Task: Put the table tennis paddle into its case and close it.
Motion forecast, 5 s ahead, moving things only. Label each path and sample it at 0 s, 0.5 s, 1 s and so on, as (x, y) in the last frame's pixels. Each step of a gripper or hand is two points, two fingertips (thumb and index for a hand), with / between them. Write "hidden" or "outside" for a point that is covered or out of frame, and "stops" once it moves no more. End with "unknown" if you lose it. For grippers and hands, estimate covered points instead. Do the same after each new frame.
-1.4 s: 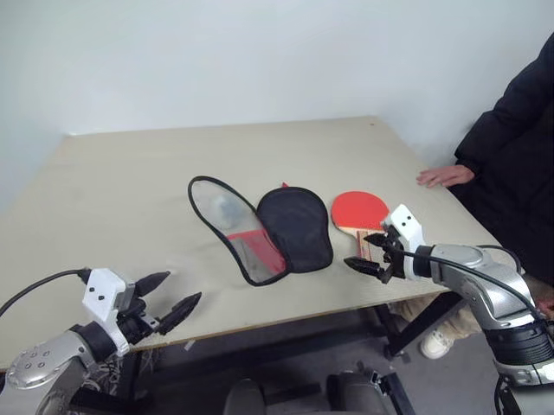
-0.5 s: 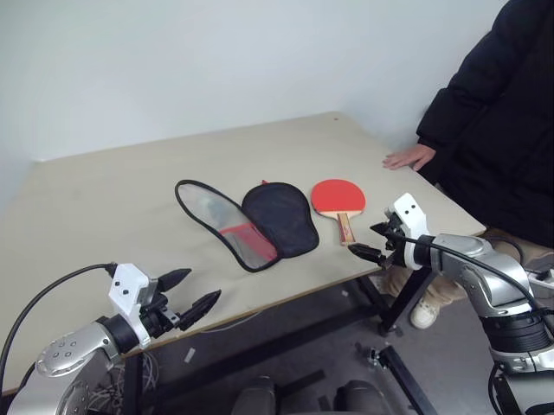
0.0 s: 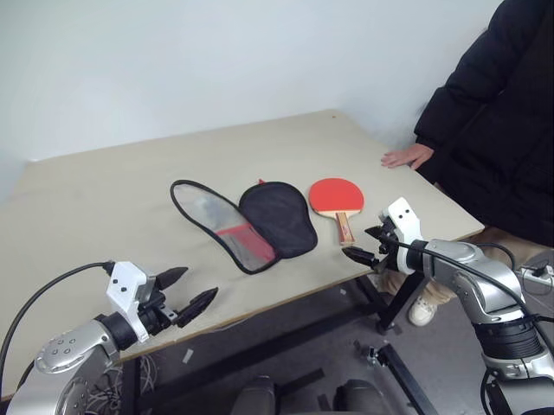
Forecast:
red table tennis paddle: (337, 203) (335, 203) (334, 202) (328, 201) (300, 197) (269, 188) (266, 197) (263, 205) (261, 210) stops
red and black paddle case: (249, 223) (247, 225) (245, 226) (241, 228) (240, 229) stops
blue and white plush whale charm: (209, 209) (206, 211) (204, 213) (201, 215) (199, 216) stops
right gripper: (342, 250)/(364, 230) (339, 243)/(355, 225) (335, 236)/(346, 220) (335, 225)/(342, 215) (310, 220)/(317, 209) (282, 211)/(290, 200) (278, 217)/(285, 207) (274, 224)/(280, 214) (270, 227)/(278, 216) (269, 228)/(277, 217) (263, 232)/(270, 210)

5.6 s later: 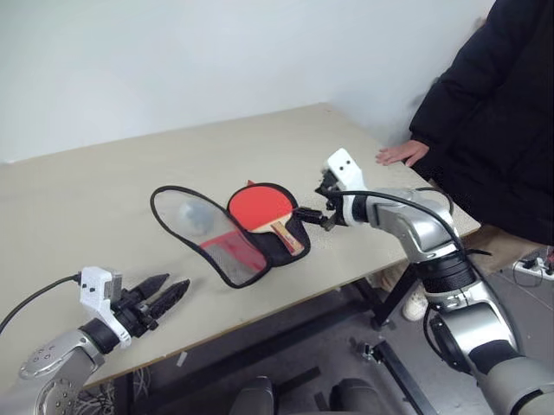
red and black paddle case: (236, 231) (244, 225) (256, 218) (267, 212) (271, 220) stops
left gripper: (169, 274)/(190, 280) (214, 254)/(224, 259) (259, 237)/(265, 239) (257, 235)/(263, 237) (259, 253)/(264, 255) (270, 249)/(270, 258) (279, 243)/(271, 261) (280, 238)/(270, 260) (279, 238)/(269, 260) (280, 237)/(272, 258) (283, 235)/(276, 255)
right gripper: (292, 212)/(315, 190) (293, 212)/(316, 190) (310, 212)/(325, 183) (313, 232)/(321, 198) (306, 246)/(311, 209) (302, 249)/(308, 214) (299, 253)/(306, 218) (296, 254)/(305, 219) (295, 255)/(305, 220) stops

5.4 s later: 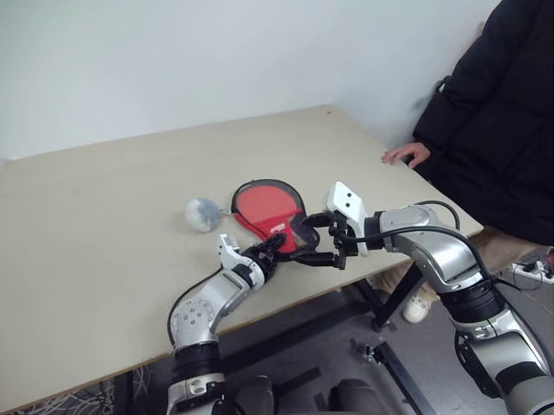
red table tennis paddle: (268, 212) (266, 212) (264, 215) (258, 227) (255, 255) (253, 269) (252, 274) stops
red and black paddle case: (273, 219) (271, 219) (267, 222) (262, 235) (258, 265) (257, 281) (257, 285) stops
blue and white plush whale charm: (203, 215) (200, 216) (198, 216) (193, 220) (189, 234) (188, 243) stops
left gripper: (285, 234)/(279, 252) (280, 243)/(278, 252) (272, 249)/(271, 256) (261, 267)/(260, 274) (257, 309)/(255, 316) (256, 331)/(254, 339) (241, 326)/(245, 345) (211, 299)/(220, 310) (163, 249)/(192, 252) (153, 237)/(189, 239) (161, 234)/(195, 235)
right gripper: (290, 257)/(300, 222) (290, 255)/(300, 221) (289, 254)/(299, 220) (288, 253)/(299, 219) (288, 253)/(299, 220) (288, 255)/(298, 222) (285, 255)/(295, 222) (277, 252)/(288, 220) (255, 249)/(266, 223) (236, 249)/(243, 235) (234, 249)/(240, 243)
hand on the right: outside (547, 256)/(551, 265) (546, 255)/(550, 264) (545, 254)/(549, 263) (547, 255)/(550, 264) (546, 254)/(549, 263) (542, 253)/(547, 262) (539, 252)/(544, 261) (536, 252)/(543, 260) stops

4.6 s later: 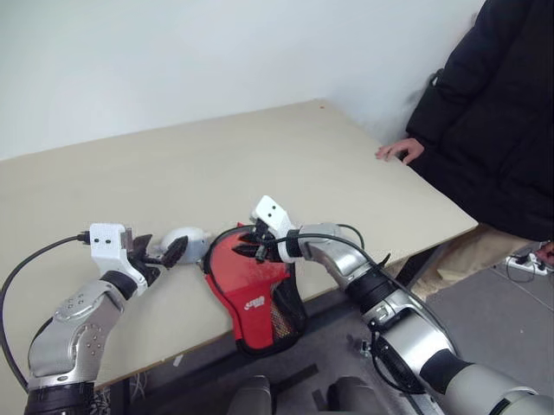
blue and white plush whale charm: (186, 246) (190, 245) (190, 244) (190, 244) (189, 243) (191, 242) (192, 238) (193, 232) (185, 218) (202, 202) (224, 192)
left gripper: (151, 234)/(188, 236) (163, 234)/(197, 234) (169, 234)/(202, 235) (172, 231)/(205, 233) (173, 233)/(204, 233) (184, 237)/(210, 236) (183, 233)/(201, 233) (186, 227)/(200, 226) (179, 212)/(192, 212) (197, 196)/(209, 197) (220, 187)/(232, 187)
right gripper: (232, 249)/(239, 238) (235, 249)/(241, 245) (247, 248)/(252, 246) (241, 257)/(246, 253) (239, 260)/(244, 257) (240, 262)/(245, 259) (240, 262)/(245, 259) (239, 265)/(244, 262) (234, 268)/(239, 264) stops

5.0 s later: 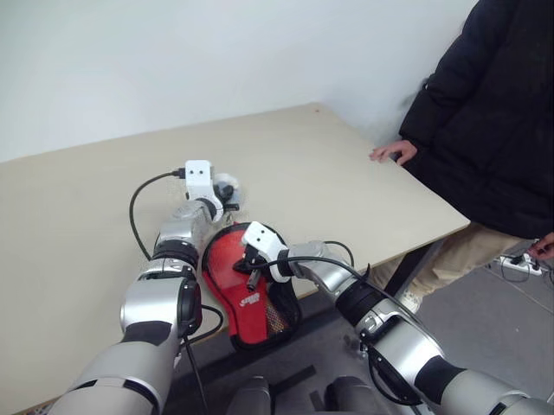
blue and white plush whale charm: (224, 192) (238, 202) (250, 213) (248, 223) (244, 222) stops
left gripper: (220, 187)/(232, 187) (236, 196)/(247, 200) (249, 207)/(261, 217) (248, 206)/(251, 232) (219, 201)/(238, 229) (212, 233)/(233, 261) (211, 249)/(236, 273) (220, 250)/(245, 272) (234, 248)/(260, 269) (238, 241)/(264, 261) (240, 242)/(260, 257)
right gripper: (232, 267)/(237, 263) (232, 267)/(237, 263) (232, 267)/(237, 263) (232, 267)/(237, 263) (231, 268)/(236, 264) (229, 272)/(234, 268) (235, 286)/(245, 261) (246, 265)/(256, 233) (232, 230)/(246, 198) (222, 215)/(241, 188) (224, 212)/(244, 188)

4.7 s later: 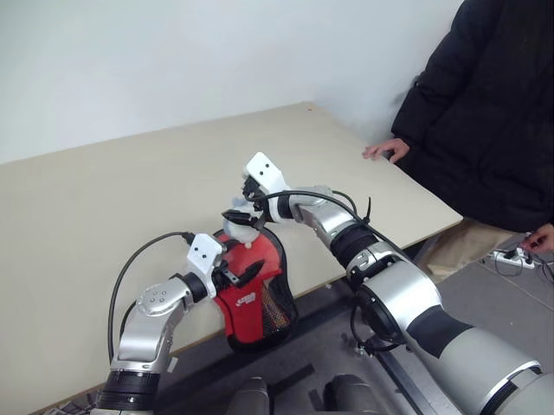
left gripper: (239, 240)/(264, 260) (241, 244)/(257, 255) (244, 246)/(255, 251) (246, 248)/(256, 252) (242, 252)/(252, 256) (241, 253)/(250, 257) stops
right gripper: (222, 214)/(242, 188) (225, 211)/(245, 187) (229, 211)/(247, 188) (231, 214)/(248, 191) (231, 217)/(248, 193) (233, 223)/(248, 200) (235, 230)/(248, 206) (239, 228)/(249, 209) (245, 222)/(250, 209) (239, 231)/(246, 211) (230, 228)/(241, 201)

